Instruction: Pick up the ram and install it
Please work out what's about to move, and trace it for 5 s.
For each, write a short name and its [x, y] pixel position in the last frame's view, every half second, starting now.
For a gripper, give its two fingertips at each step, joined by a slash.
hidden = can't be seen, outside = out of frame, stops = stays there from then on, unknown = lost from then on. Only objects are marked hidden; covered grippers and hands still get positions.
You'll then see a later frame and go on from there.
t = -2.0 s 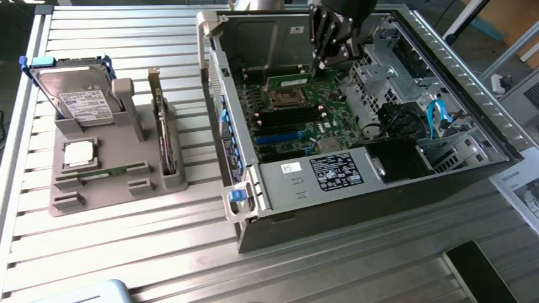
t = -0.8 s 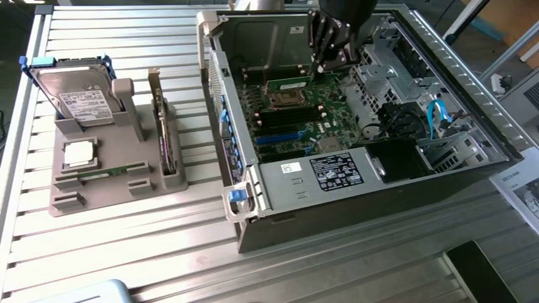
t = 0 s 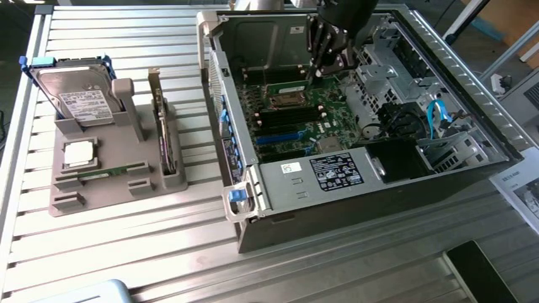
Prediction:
gripper: [301, 134]/[301, 135] [301, 136]/[301, 137] [300, 138]/[301, 139] [300, 139]/[300, 139] [300, 139]/[301, 140] [300, 139]/[301, 140] [302, 139]/[302, 140] [307, 139]/[307, 140] [311, 139]/[311, 140] stops

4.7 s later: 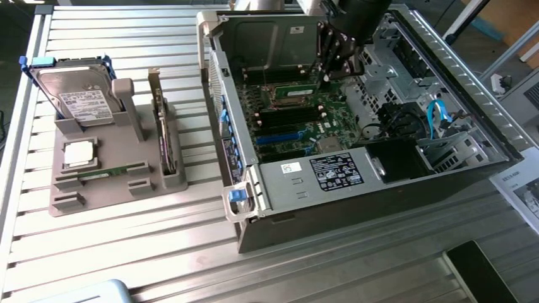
green RAM stick: [296, 92] [296, 93] [295, 95] [295, 98] [294, 100] [293, 103] [292, 105] stops
gripper: [312, 140]/[312, 141] [312, 141]/[312, 142] [312, 143]/[312, 144] [311, 147]/[311, 147] [310, 149]/[310, 150] [309, 152]/[310, 153] [309, 154]/[309, 155] stops

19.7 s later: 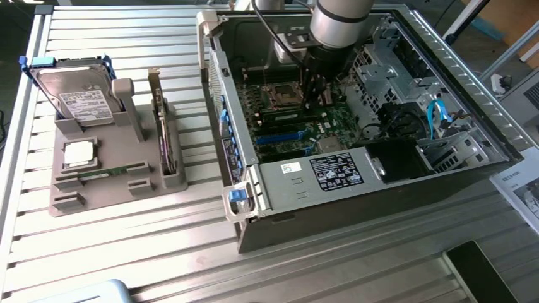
gripper: [302, 166]/[302, 167] [302, 167]/[302, 168] [302, 167]/[302, 168] [302, 166]/[302, 169] [301, 164]/[302, 171] [302, 164]/[302, 170] [302, 160]/[303, 166] [303, 156]/[304, 163] [304, 152]/[305, 158] [305, 146]/[306, 153] [306, 142]/[307, 148]

